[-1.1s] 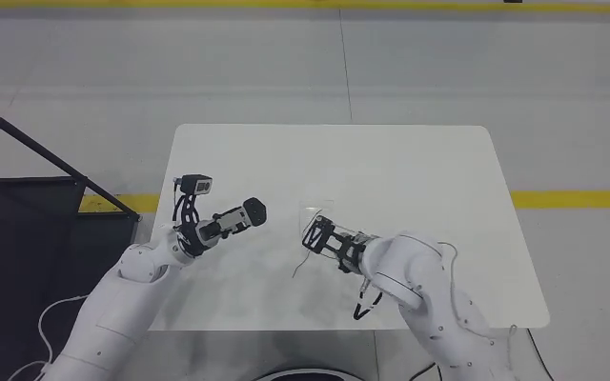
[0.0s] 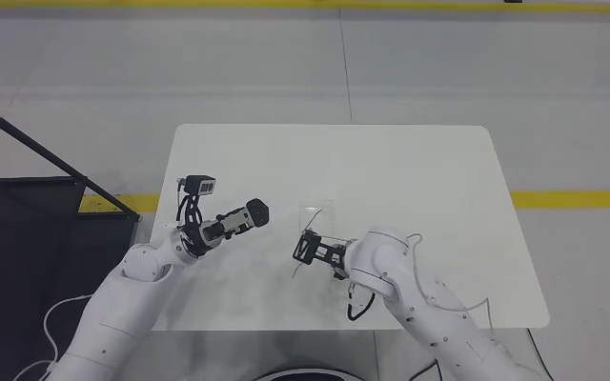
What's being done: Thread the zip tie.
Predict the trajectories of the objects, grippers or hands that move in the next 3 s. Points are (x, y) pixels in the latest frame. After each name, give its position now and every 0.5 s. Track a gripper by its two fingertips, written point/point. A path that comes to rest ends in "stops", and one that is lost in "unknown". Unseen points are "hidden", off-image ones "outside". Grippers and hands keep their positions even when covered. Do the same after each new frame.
thin black zip tie: (304, 261) (304, 261) (303, 260) (298, 259) (292, 258) (296, 244) (301, 230)
robot's right gripper: (333, 268)/(339, 253) (332, 269)/(338, 252) (333, 268)/(338, 253) (334, 260)/(334, 259) (325, 258)/(325, 257) (331, 237)/(331, 237) (333, 232)/(334, 230)

